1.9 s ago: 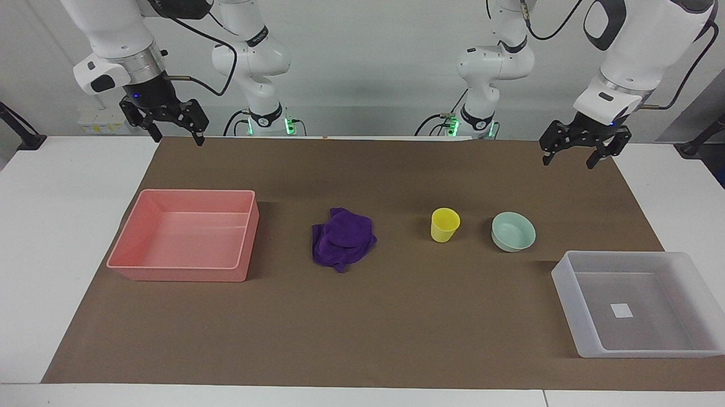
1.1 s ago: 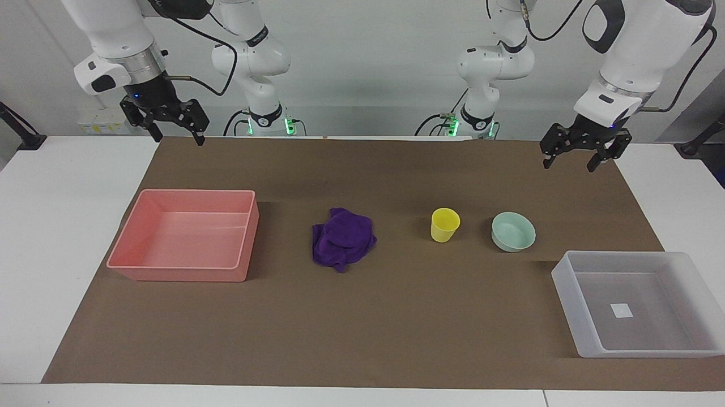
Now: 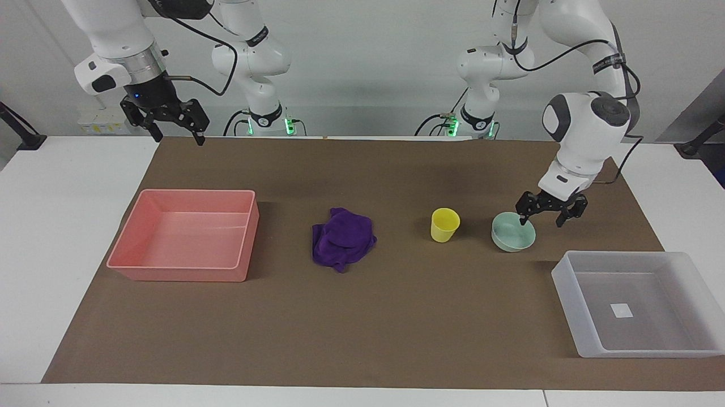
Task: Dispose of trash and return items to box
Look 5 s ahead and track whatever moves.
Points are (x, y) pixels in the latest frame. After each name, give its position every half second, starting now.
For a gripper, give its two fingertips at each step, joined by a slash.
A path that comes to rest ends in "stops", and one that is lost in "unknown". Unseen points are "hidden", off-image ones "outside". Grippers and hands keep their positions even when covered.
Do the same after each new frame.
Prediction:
pale green bowl: (513, 232) (513, 232) (513, 232) (518, 233) (540, 235) (588, 255) (628, 289) (637, 303) (632, 305) stops
robot's left gripper: (524, 223)/(558, 225) (522, 240)/(553, 241) (519, 239)/(541, 240) (533, 237)/(534, 237) (562, 234)/(563, 234) (605, 254)/(606, 254) (656, 289)/(658, 289) (657, 302)/(658, 302) (645, 302)/(652, 300) (642, 297)/(675, 291) (599, 259)/(641, 259)
robot's right gripper: (161, 139)/(200, 142) (160, 140)/(199, 143) (158, 141)/(197, 144) (170, 153)/(210, 155) (234, 193)/(273, 194) (281, 229)/(316, 228) (309, 247)/(342, 246) (318, 248)/(349, 247) (321, 248)/(345, 248) (335, 248)/(338, 248) (324, 237)/(326, 237)

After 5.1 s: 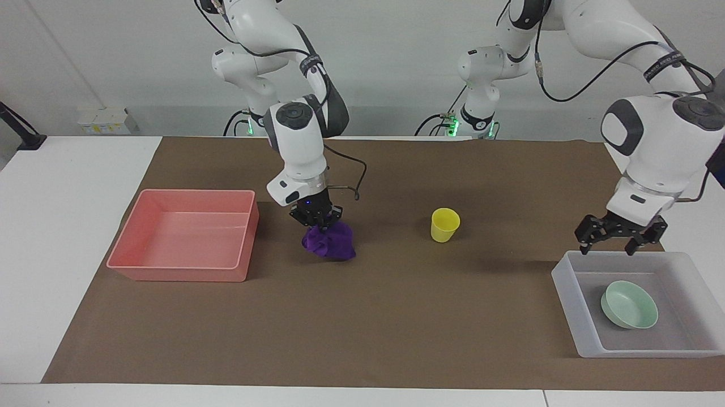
purple cloth: (328, 240) (288, 209) (255, 189) (212, 190) (189, 214) (202, 230) (211, 235) stops
yellow cup: (445, 225) (445, 225) (445, 225) (445, 225) (451, 226) (488, 230) (562, 243) (622, 268) (637, 287) (630, 292) (630, 295)
robot's left gripper: (587, 251)/(628, 252) (503, 228)/(540, 228) (466, 224)/(500, 226) (451, 224)/(479, 227) (454, 232)/(457, 232) (498, 233)/(499, 233) (580, 245)/(582, 245) (642, 268)/(644, 268) (651, 290)/(652, 290) (645, 293)/(647, 293) (634, 290)/(659, 287)
robot's right gripper: (319, 234)/(321, 234) (279, 199)/(281, 199) (244, 179)/(246, 179) (193, 175)/(195, 175) (173, 206)/(175, 206) (188, 223)/(190, 223) (195, 231)/(200, 232) (179, 228)/(207, 230) (183, 208)/(217, 210) (165, 166)/(203, 169) (158, 145)/(198, 148)

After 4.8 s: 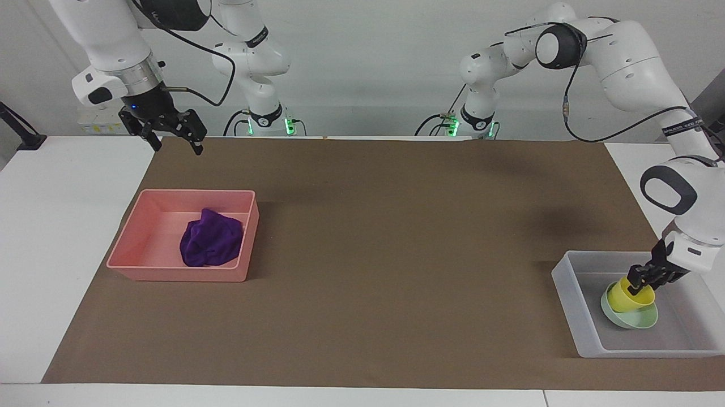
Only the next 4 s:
robot's left gripper: (635, 293)/(649, 291) (633, 282)/(669, 281) (572, 239)/(611, 243) (526, 200)/(565, 205) (535, 167)/(577, 173) (537, 169)/(579, 175) (542, 166)/(583, 172) (539, 162)/(580, 167) (537, 163)/(577, 168)

